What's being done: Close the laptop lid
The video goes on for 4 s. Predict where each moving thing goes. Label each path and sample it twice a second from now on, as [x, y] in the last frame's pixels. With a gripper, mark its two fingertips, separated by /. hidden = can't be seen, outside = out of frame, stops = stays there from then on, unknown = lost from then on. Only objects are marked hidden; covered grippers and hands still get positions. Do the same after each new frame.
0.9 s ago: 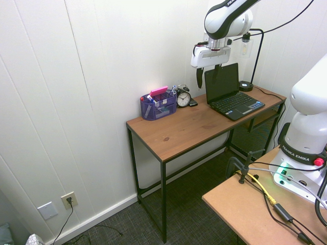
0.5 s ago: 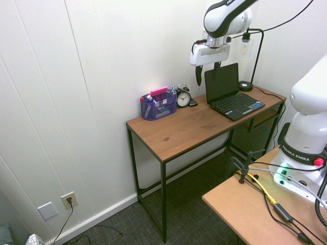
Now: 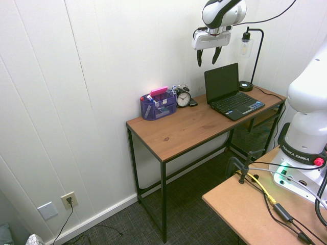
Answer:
black laptop: [231, 93] [231, 93] [231, 93] [231, 93] [232, 93] [233, 94] [236, 98] [237, 102] [238, 105]
robot gripper: [200, 67]/[213, 64] [201, 63]/[214, 61] [207, 66]/[216, 65] [212, 70]/[219, 70] [217, 72]/[220, 72] [225, 76]/[227, 76] [236, 85]/[237, 85] [242, 94]/[243, 94] [245, 99]/[247, 99]

